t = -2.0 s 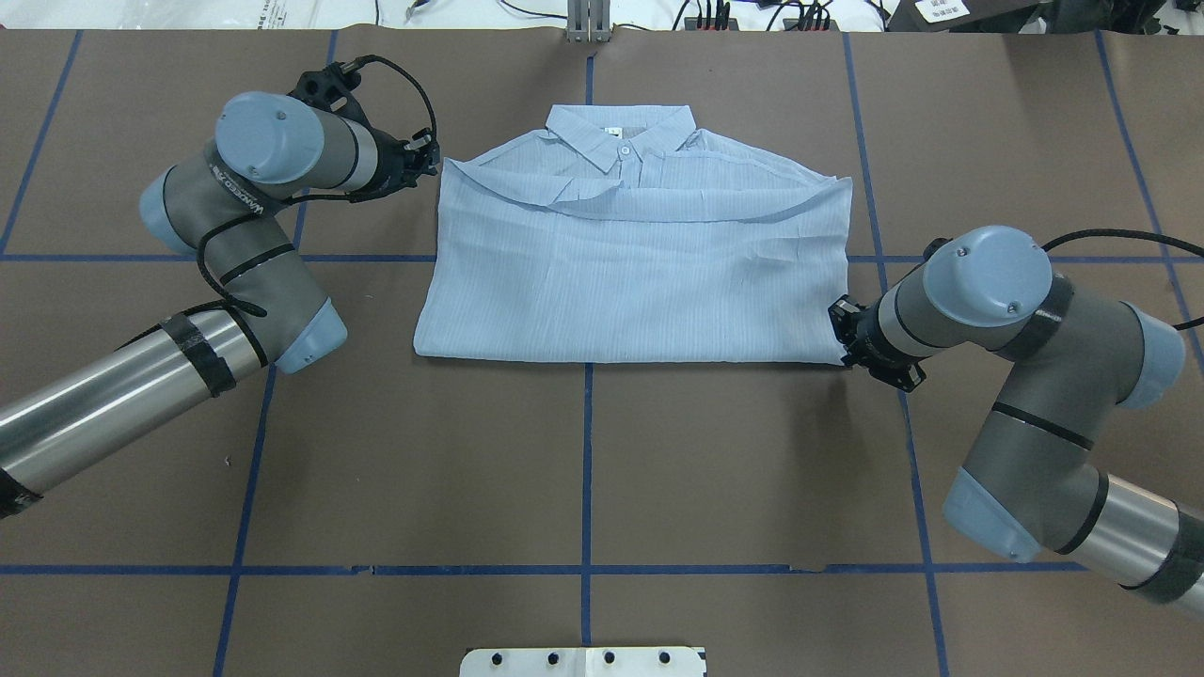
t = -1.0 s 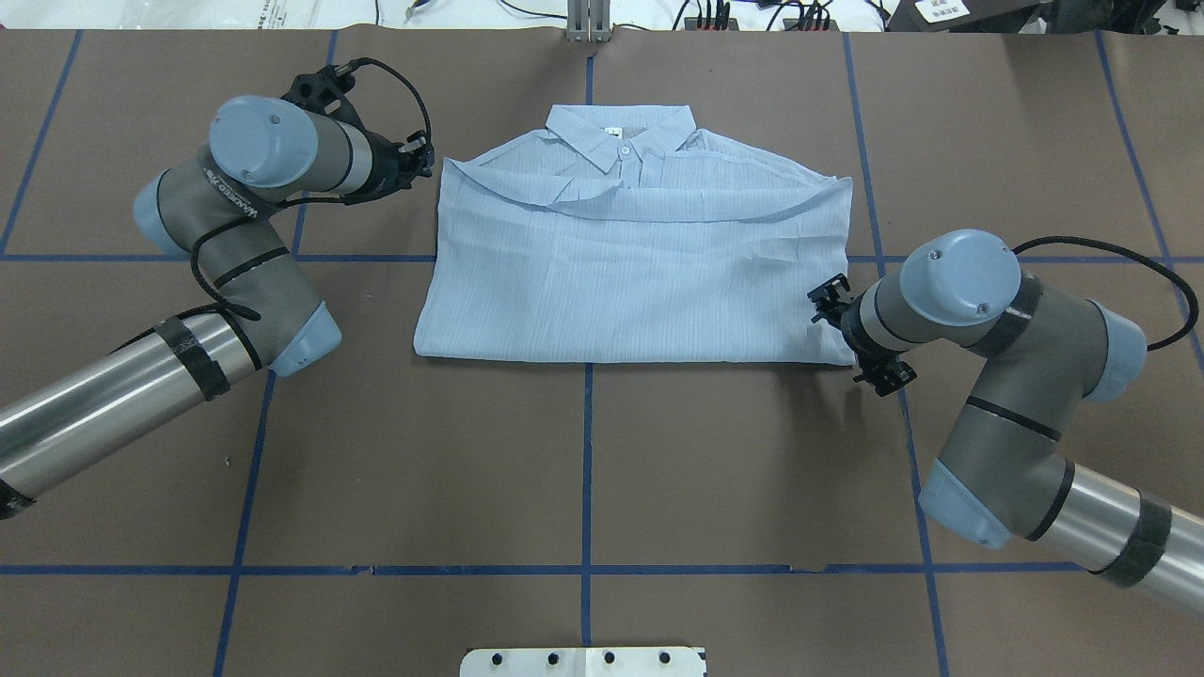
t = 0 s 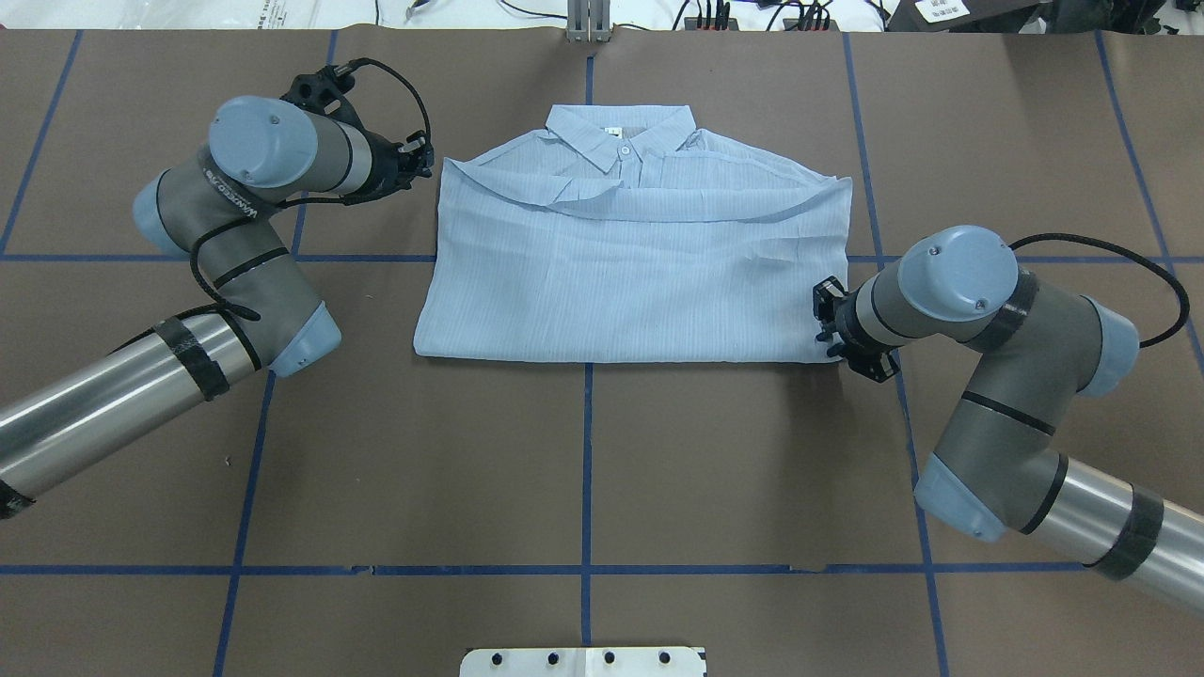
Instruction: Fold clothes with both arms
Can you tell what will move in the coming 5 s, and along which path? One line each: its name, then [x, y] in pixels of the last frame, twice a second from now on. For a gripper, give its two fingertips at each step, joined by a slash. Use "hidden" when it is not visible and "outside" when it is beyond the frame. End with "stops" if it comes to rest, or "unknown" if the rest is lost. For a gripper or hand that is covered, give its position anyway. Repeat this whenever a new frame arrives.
light blue collared shirt: [634, 252] [658, 267] [726, 375] [758, 453] [764, 472] [764, 472] [764, 472] [764, 471] [738, 452] [675, 408] [638, 369]
robot's left gripper: [410, 182]/[428, 171] [413, 181]/[431, 169] [438, 201]/[457, 189] [467, 294]/[490, 275] [488, 415]/[536, 376] [498, 456]/[542, 422] [505, 445]/[543, 416] [513, 430]/[531, 417] [503, 379]/[504, 379] [487, 213]/[488, 213] [496, 140]/[497, 139]
robot's right gripper: [831, 344]/[832, 344] [862, 369]/[862, 369] [890, 554]/[890, 554] outside [849, 519]/[912, 584] [839, 325]/[900, 380] [850, 296]/[911, 349] stops

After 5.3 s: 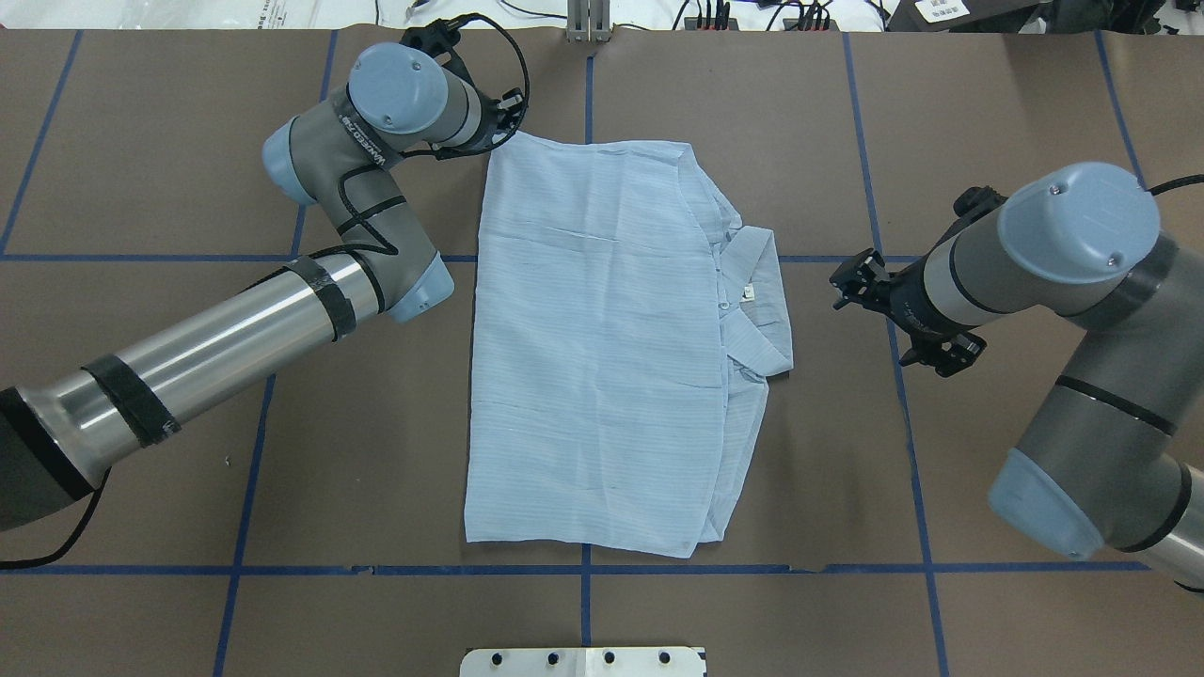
robot's left gripper: [498, 137]/[505, 134] [483, 154]/[514, 138] [444, 188]/[475, 173] [397, 219]/[430, 203] [325, 267]/[359, 250] [297, 289]/[332, 273] stops
robot's right gripper: [841, 305]/[902, 356] [796, 313]/[858, 362] [766, 315]/[828, 363] [731, 350]/[791, 400] [703, 376]/[760, 431] [686, 409]/[734, 471] [676, 452]/[719, 517] [684, 476]/[727, 540] [684, 485]/[728, 548] stops

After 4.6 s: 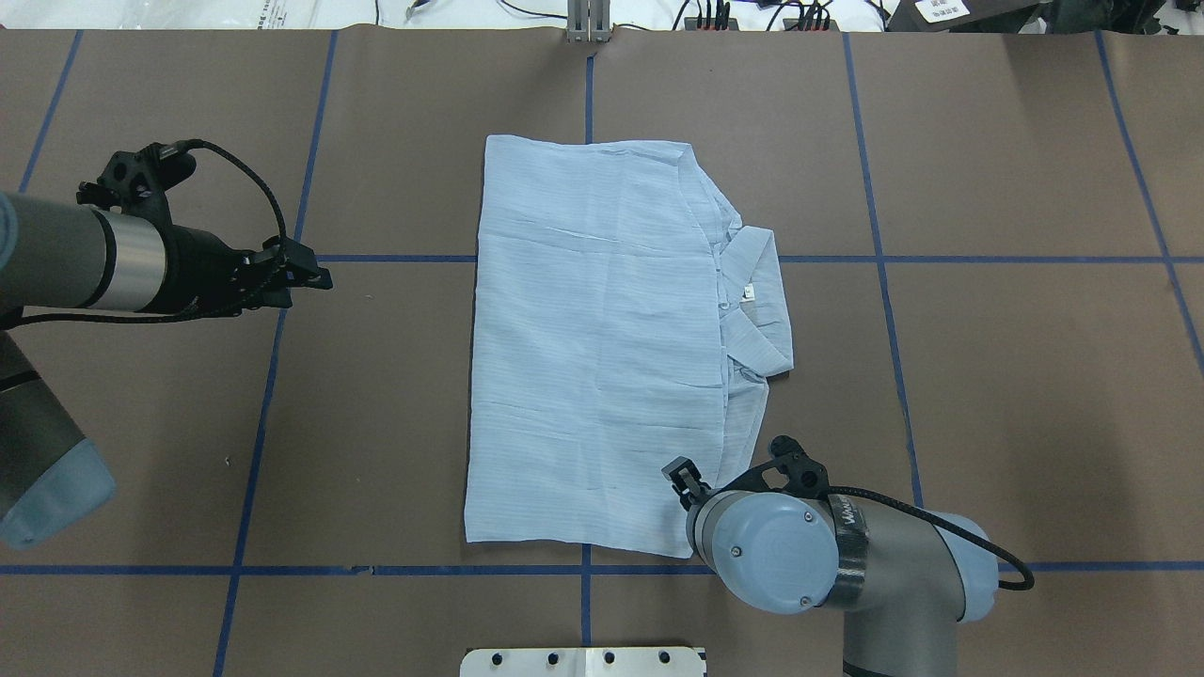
robot's left gripper: [292, 297]/[330, 280] [293, 296]/[331, 279] [294, 296]/[331, 279] [294, 296]/[331, 279] [294, 297]/[331, 279] [328, 329]/[364, 309] [416, 454]/[448, 426] [454, 564]/[488, 537] [466, 550]/[497, 525] [485, 535]/[512, 513] [501, 522]/[501, 521]
robot's right gripper: [684, 488]/[727, 549] [684, 491]/[725, 550] [690, 501]/[728, 554] [689, 508]/[723, 555] [697, 524]/[702, 530] [702, 513]/[702, 513] [711, 518]/[712, 519] stops

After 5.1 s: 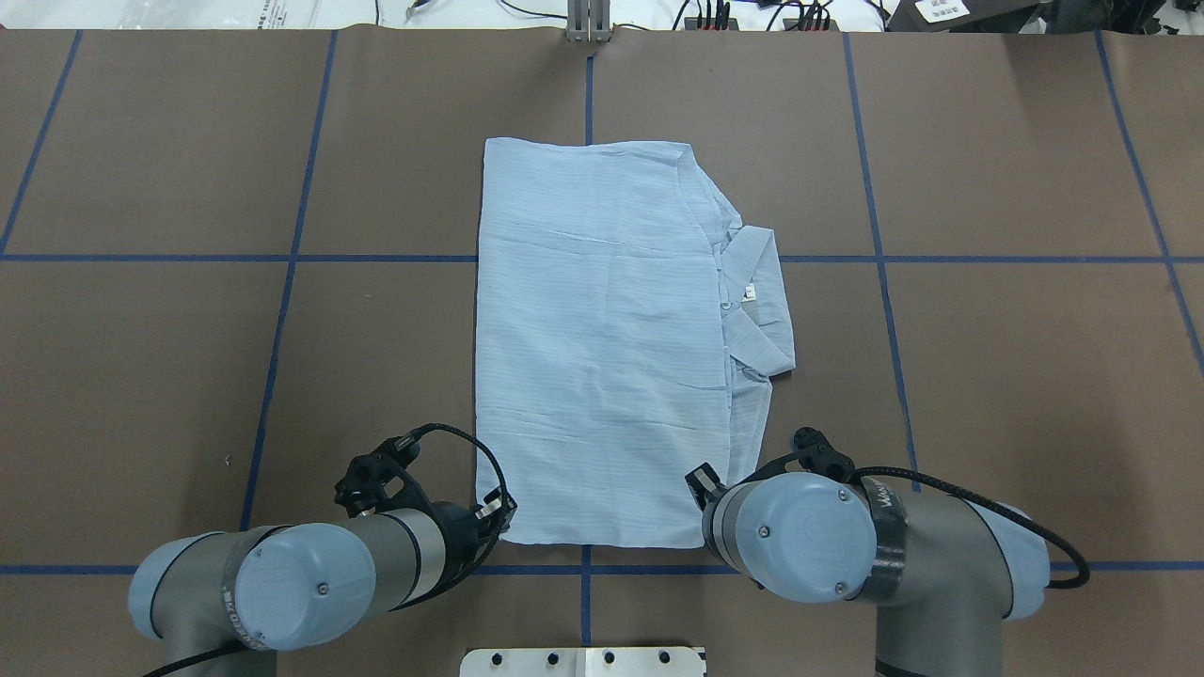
light blue collared shirt: [615, 344] [636, 403] [639, 385] [641, 359] [640, 342] [637, 327] [635, 320] stops
robot's left gripper: [502, 522]/[502, 522] [505, 542]/[506, 541] [506, 514]/[506, 513] [506, 340]/[506, 340] [527, 261]/[528, 260] [515, 227]/[516, 226] [510, 222]/[511, 221] [476, 201]/[505, 183] [422, 205]/[456, 189] [249, 236]/[287, 234] [14, 251]/[78, 269]
robot's right gripper: [718, 524]/[718, 524] [735, 592]/[735, 592] [765, 545]/[765, 545] [747, 379]/[747, 379] [727, 285]/[727, 286] [706, 231]/[706, 232] [701, 217]/[704, 221] [698, 158]/[736, 196] [761, 145]/[816, 183] [920, 159]/[987, 181] [1122, 224]/[1198, 223]

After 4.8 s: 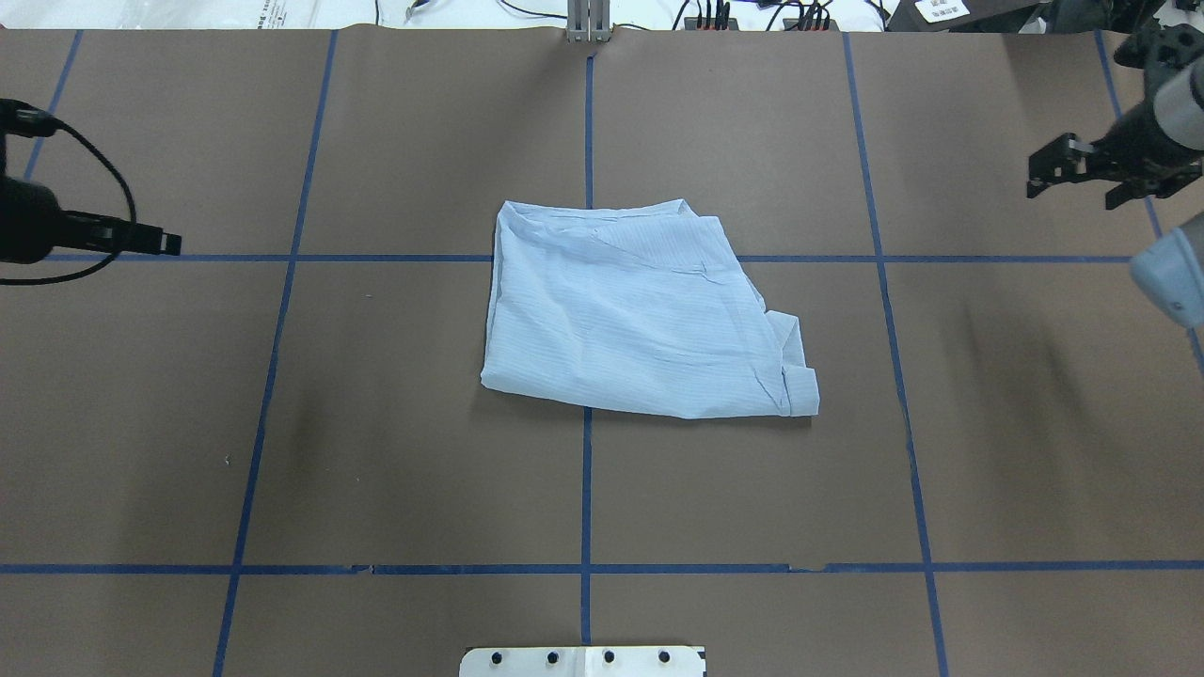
robot's left gripper: [129, 240]/[176, 247] outside outside outside outside outside stops
robot's right gripper: [1035, 193]/[1109, 202] outside outside outside outside outside stops

